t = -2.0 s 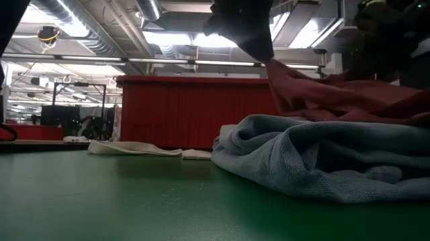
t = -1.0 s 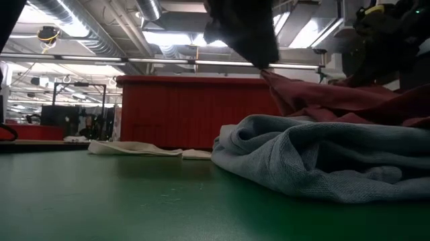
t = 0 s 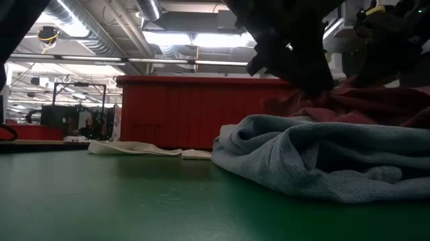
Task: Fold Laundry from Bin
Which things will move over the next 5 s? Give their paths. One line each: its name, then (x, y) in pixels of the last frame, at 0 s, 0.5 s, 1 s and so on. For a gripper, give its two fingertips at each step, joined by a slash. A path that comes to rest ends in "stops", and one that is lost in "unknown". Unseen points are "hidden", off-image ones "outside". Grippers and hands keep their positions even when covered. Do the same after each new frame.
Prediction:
dark red garment: (361, 109) (364, 109) (364, 109) (364, 109) (364, 109) (364, 109) (360, 109) (356, 109) (352, 110) stops
robot's left gripper: (319, 93)/(329, 89) (315, 101)/(324, 97) (313, 98)/(323, 94) (302, 102)/(312, 98) (293, 97)/(305, 92) (292, 112)/(305, 109) (285, 113)/(286, 113) (228, 106)/(228, 106) (235, 104)/(235, 104) (235, 103)/(242, 103) (236, 103)/(243, 103)
robot's right gripper: (354, 86)/(355, 86) (355, 86)/(355, 86) (355, 86)/(355, 87) (355, 86)/(355, 87) (355, 86)/(356, 87) (356, 86)/(356, 87) (358, 88)/(358, 88) (368, 91)/(368, 92) (368, 91)/(368, 92) (371, 92)/(373, 97) (343, 63)/(342, 68)

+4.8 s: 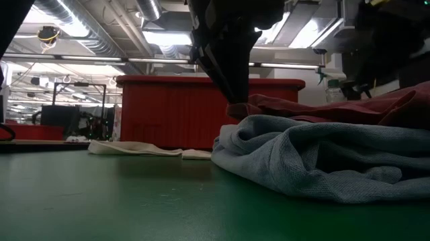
robot's left gripper: (236, 103)/(243, 103) (239, 103)/(247, 102) (243, 101)/(251, 100) (246, 101)/(254, 99) (248, 98)/(257, 98) (263, 94)/(273, 91) (263, 93)/(274, 90) (263, 93)/(273, 90) (246, 84)/(254, 82) (234, 86)/(242, 85) (234, 93)/(244, 89)
robot's right gripper: (358, 78)/(358, 82) (333, 85)/(332, 88) (316, 117)/(315, 118) (311, 119)/(311, 118) (309, 119)/(309, 118) (311, 105)/(311, 106) (323, 128)/(323, 128) (314, 128)/(314, 128) (315, 130)/(315, 130) (319, 131)/(320, 130) (317, 124)/(317, 126)

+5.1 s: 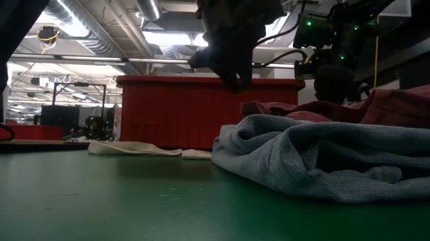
dark red garment: (355, 112) (355, 112) (355, 112) (355, 112) (355, 113) (355, 113) (355, 113) (364, 107) (375, 104) (379, 101) (380, 105)
robot's left gripper: (238, 93)/(248, 88) (250, 92)/(259, 86) (238, 115)/(250, 111) (250, 112)/(263, 106) (249, 114)/(261, 108) (247, 126)/(260, 122) (254, 120)/(255, 120) (305, 79)/(305, 79) (355, 59)/(355, 59) (367, 67)/(368, 66) (378, 59)/(393, 47)
robot's right gripper: (316, 124)/(317, 126) (316, 124)/(317, 126) (325, 114)/(325, 116) (331, 112)/(331, 115) (335, 114)/(334, 116) (335, 114)/(334, 116) (334, 112)/(333, 114) (336, 81)/(334, 88) (332, 65)/(330, 74) stops

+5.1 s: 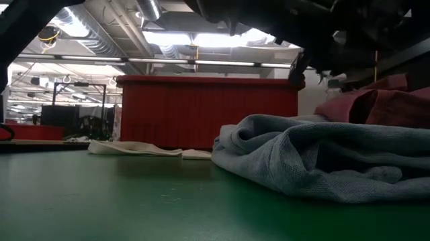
robot's left gripper: (379, 58)/(395, 45) (384, 58)/(398, 43) (360, 94)/(373, 82) (361, 88)/(372, 76) (363, 86)/(374, 74) (366, 84)/(377, 73) (365, 85)/(376, 74) (364, 85)/(375, 76) (381, 73)/(393, 61) (388, 69)/(407, 55) (390, 81)/(406, 71)
robot's right gripper: (335, 64)/(332, 73) (367, 39)/(353, 58) (401, 105)/(384, 114) (386, 68)/(370, 83) outside outside outside outside outside outside outside

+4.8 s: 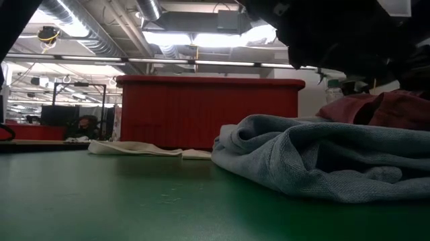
dark red garment: (382, 110) (382, 110) (382, 94) (383, 78) (384, 78) (386, 82) (385, 89) (382, 98) (380, 106) stops
robot's left gripper: (389, 71)/(413, 53) (393, 97)/(399, 100) (388, 112)/(390, 113) (380, 43)/(381, 43) (387, 26)/(387, 26) outside (354, 45)/(354, 45) (340, 87)/(340, 87) (332, 104)/(334, 105) (325, 102)/(331, 106) (316, 102)/(321, 104)
robot's right gripper: outside outside outside outside outside outside outside (429, 101)/(428, 101) (425, 104)/(423, 104) outside/(414, 102) (423, 102)/(402, 95)

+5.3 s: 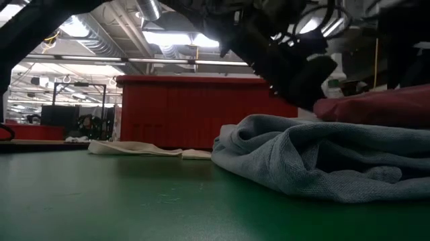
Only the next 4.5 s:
dark red garment: (380, 108) (380, 108) (380, 108) (380, 108) (380, 108) (379, 106) (376, 103) (374, 100) stops
robot's left gripper: (328, 111)/(334, 112) (328, 97)/(333, 97) (320, 101)/(325, 102) (319, 103)/(324, 103) (319, 103)/(324, 103) (301, 87)/(305, 88) (289, 88)/(291, 88) (299, 83)/(303, 80) (308, 85)/(315, 82) (317, 81)/(317, 81)
robot's right gripper: (411, 96)/(393, 90) (365, 80)/(355, 81) (356, 103)/(349, 107) (358, 117)/(351, 122) (360, 115)/(356, 119) (348, 101)/(348, 102) (348, 75)/(348, 75) (361, 72)/(361, 72) (363, 70)/(362, 70) (369, 66)/(369, 66)

